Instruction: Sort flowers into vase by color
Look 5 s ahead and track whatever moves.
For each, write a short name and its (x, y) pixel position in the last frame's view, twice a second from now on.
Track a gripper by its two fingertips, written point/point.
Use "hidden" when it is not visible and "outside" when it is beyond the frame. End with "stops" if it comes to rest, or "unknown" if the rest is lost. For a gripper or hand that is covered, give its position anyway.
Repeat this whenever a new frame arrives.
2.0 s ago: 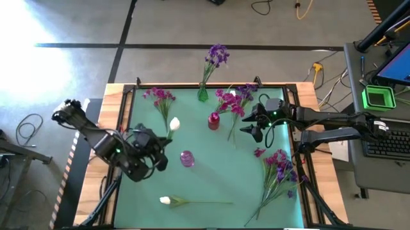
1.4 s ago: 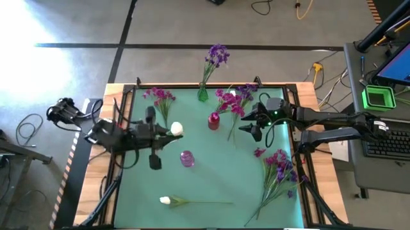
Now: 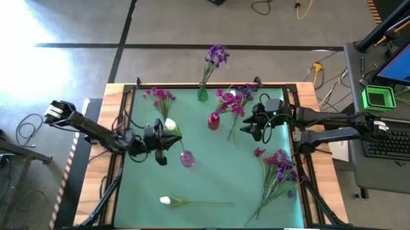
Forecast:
white tulip: (176, 134) (176, 138) (173, 140) (169, 139) stops
magenta flower bunch: (268, 172) (268, 172) (268, 172) (268, 172) (268, 172) (268, 172) (268, 172) (266, 172) (259, 170) (256, 168) (251, 163)
robot's left gripper: (182, 136)/(182, 136) (182, 139)/(183, 143) (180, 146)/(179, 155) (170, 146)/(170, 155) (162, 155)/(162, 162) (157, 157)/(158, 163) (157, 156)/(158, 163) (157, 155)/(158, 163) stops
robot's right gripper: (240, 129)/(243, 122) (243, 130)/(247, 126) (247, 132)/(252, 130) (247, 137)/(253, 136) (249, 150)/(256, 150) (251, 167)/(261, 168) (258, 176)/(269, 174) (262, 178)/(271, 176) (253, 172)/(261, 170) (253, 172)/(259, 170) (251, 166)/(252, 166)

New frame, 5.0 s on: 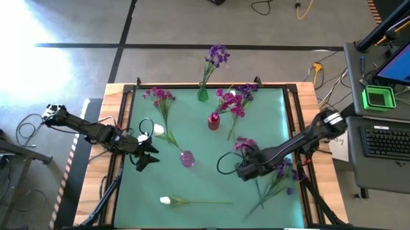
magenta flower bunch: (251, 163) (241, 148) (231, 132) (226, 130) (238, 109) (234, 100) (233, 101) (232, 102) (231, 103) (228, 105) (228, 105)
robot's left gripper: (158, 153)/(159, 161) (158, 153)/(159, 161) (158, 153)/(160, 160) (162, 149)/(164, 155) (163, 147)/(164, 154) (163, 145)/(165, 151) (163, 145)/(165, 151) (163, 143)/(166, 149) (163, 142)/(166, 147) (160, 133)/(164, 139) (160, 134)/(165, 140)
robot's right gripper: (251, 165)/(252, 165) (248, 143)/(248, 143) (233, 160)/(233, 160) (221, 147)/(221, 147) (230, 109)/(230, 109) (227, 99)/(227, 99) (225, 101)/(225, 101) (223, 104)/(225, 102) (222, 109)/(224, 104) (222, 116)/(226, 108) (221, 117)/(225, 109)

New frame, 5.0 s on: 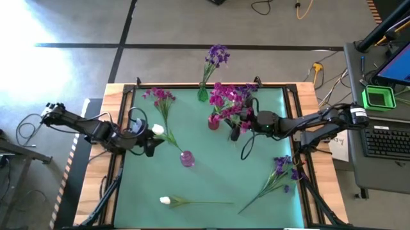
magenta flower bunch: (228, 105) (222, 103) (218, 102) stops
robot's left gripper: (160, 134)/(165, 140) (161, 133)/(165, 139) (160, 133)/(165, 140) (160, 134)/(164, 140) (160, 134)/(164, 140) (160, 133)/(164, 139) (153, 121)/(159, 127) (150, 117)/(156, 124) stops
robot's right gripper: (221, 117)/(225, 109) (216, 113)/(217, 110) (216, 109)/(216, 109) (213, 112)/(214, 111) (214, 115)/(215, 113) (220, 119)/(223, 113) (226, 125)/(230, 118) (239, 131)/(243, 126) (240, 136)/(245, 132) (233, 132)/(238, 129) (233, 140)/(238, 137)

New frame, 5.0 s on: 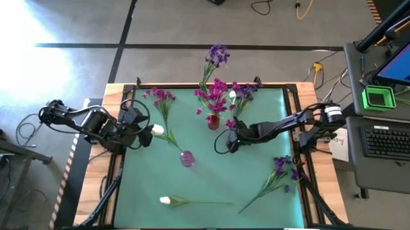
white tulip: (233, 113) (238, 114) (243, 117) (243, 126) (243, 128) (243, 128) (243, 128) (244, 130) (246, 132) (246, 135) (239, 141)
dark purple flower bunch: (241, 105) (244, 104) (246, 104) (245, 105) (245, 105) (245, 105) (245, 105) (246, 105) (249, 110) (252, 114) (254, 114)
robot's left gripper: (149, 118)/(156, 125) (149, 118)/(155, 125) (149, 118)/(155, 125) (149, 118)/(155, 125) (149, 118)/(155, 125) (148, 118)/(155, 125) (148, 118)/(154, 125) (148, 118)/(154, 125) (148, 120)/(154, 127) (144, 124)/(150, 131) (143, 123)/(149, 130)
robot's right gripper: (233, 140)/(238, 137) (245, 139)/(246, 139) (259, 134)/(259, 134) (262, 144)/(263, 144) (245, 141)/(248, 138) (235, 131)/(239, 126) (236, 130)/(240, 124) (244, 128)/(244, 127) (246, 126)/(246, 126) (245, 135)/(245, 135) (241, 140)/(241, 140)

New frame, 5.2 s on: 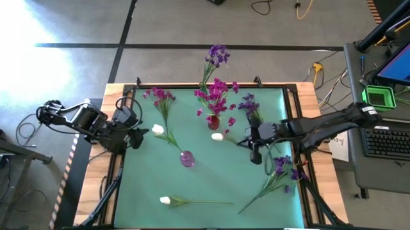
white tulip: (235, 142) (222, 142) (215, 142) (209, 140) (199, 141) (192, 142) (187, 143) stops
robot's right gripper: (237, 144)/(237, 144) (223, 144)/(223, 144) (210, 146)/(210, 145) (209, 142)/(209, 142) (196, 141)/(196, 141) (191, 142)/(191, 142) (188, 144)/(188, 144) (186, 144)/(186, 144) (185, 149)/(185, 142) (189, 152)/(190, 142) (198, 152)/(199, 143)

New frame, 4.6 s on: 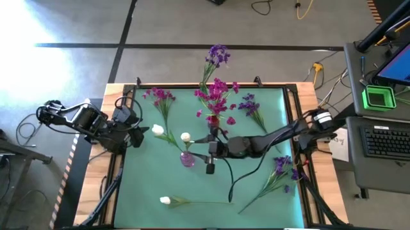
robot's left gripper: (143, 120)/(149, 128) (144, 120)/(149, 128) (144, 121)/(150, 128) (144, 121)/(149, 128) (142, 129)/(146, 137) (136, 127)/(141, 135) (139, 119)/(144, 126) (137, 104)/(145, 109) (137, 95)/(145, 99) (147, 105)/(153, 107) (153, 108)/(162, 110)
robot's right gripper: (191, 152)/(192, 143) (199, 153)/(200, 143) (207, 161)/(207, 151) (213, 184)/(212, 175) (223, 191)/(224, 182) (244, 174)/(249, 166) (243, 160)/(247, 152) (244, 140)/(247, 131) stops

